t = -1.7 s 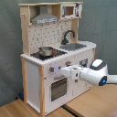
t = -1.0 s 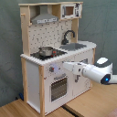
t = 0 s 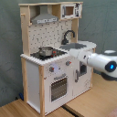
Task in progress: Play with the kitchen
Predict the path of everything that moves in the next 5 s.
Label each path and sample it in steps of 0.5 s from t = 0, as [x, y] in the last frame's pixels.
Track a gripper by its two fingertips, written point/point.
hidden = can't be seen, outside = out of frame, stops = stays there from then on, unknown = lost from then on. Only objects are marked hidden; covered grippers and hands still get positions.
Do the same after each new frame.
gripper: [70, 53]/[78, 56] [74, 44]/[82, 50] [74, 39]/[82, 46] [72, 38]/[79, 46] [69, 38]/[77, 46] [67, 39]/[75, 46] [66, 39]/[74, 47] [63, 41]/[71, 47] [60, 42]/[69, 48] [58, 43]/[67, 49] [57, 43]/[65, 49]

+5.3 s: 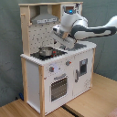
gripper: [56, 44]/[64, 49] [55, 44]/[63, 50] [53, 45]/[61, 50] [52, 45]/[60, 50] [51, 46]/[59, 51] [49, 48]/[57, 52] [47, 48]/[56, 52] [46, 50]/[54, 53] [46, 51]/[55, 54] [48, 51]/[57, 53] [52, 52]/[53, 52]

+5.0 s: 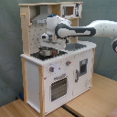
small steel pot: [46, 51] [49, 49] [53, 49] [58, 46] [62, 43] [66, 43] [68, 44] [71, 45] [73, 46] [76, 46] [80, 46]
gripper: [52, 52]/[53, 52] [55, 50]/[55, 50] [60, 50]/[60, 50] [65, 46]/[65, 46] [69, 43]/[69, 43] [72, 43]/[72, 43] [75, 43]/[75, 43] [77, 44]/[77, 44] [79, 46]/[79, 46] [82, 46]/[82, 46] [85, 46]/[85, 46]

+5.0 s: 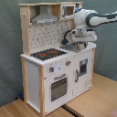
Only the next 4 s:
small steel pot: [80, 46] [83, 44] [82, 43] [79, 43] [77, 44] [76, 44] [73, 46] [71, 48] [70, 49]
gripper: [85, 46]/[85, 46] [88, 45]/[88, 45] [87, 43]/[87, 43] [84, 44]/[84, 44] [83, 45]/[83, 45] [81, 46]/[81, 46] [78, 48]/[78, 48] [76, 49]/[76, 49] [75, 50]/[75, 50]

